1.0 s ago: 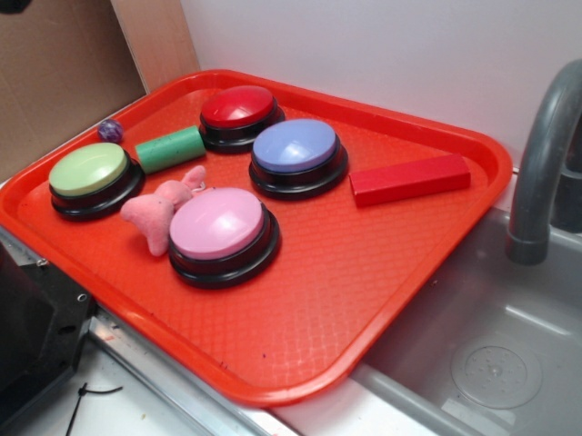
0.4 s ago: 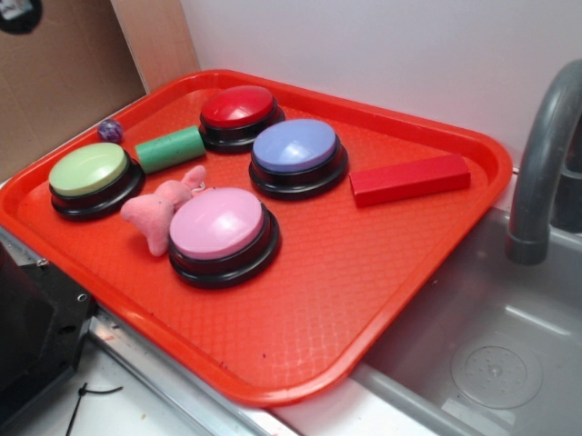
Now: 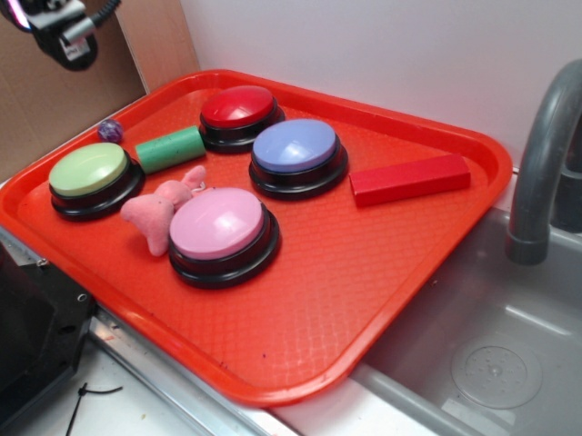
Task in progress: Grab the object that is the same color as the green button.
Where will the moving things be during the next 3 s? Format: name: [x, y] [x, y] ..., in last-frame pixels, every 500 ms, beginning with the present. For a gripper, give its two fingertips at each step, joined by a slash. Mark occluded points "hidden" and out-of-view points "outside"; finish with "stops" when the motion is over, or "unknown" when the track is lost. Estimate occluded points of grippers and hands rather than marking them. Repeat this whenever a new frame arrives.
green cylinder block: [170, 150] [170, 150] [171, 151] [172, 153] [160, 133] [129, 80] [111, 49]
robot's right gripper: [40, 26]/[82, 54] [99, 78]/[137, 103] [140, 109]/[174, 136] [161, 146]/[190, 175] [173, 151]/[193, 173] [143, 110]/[174, 128] [104, 28]/[139, 37]

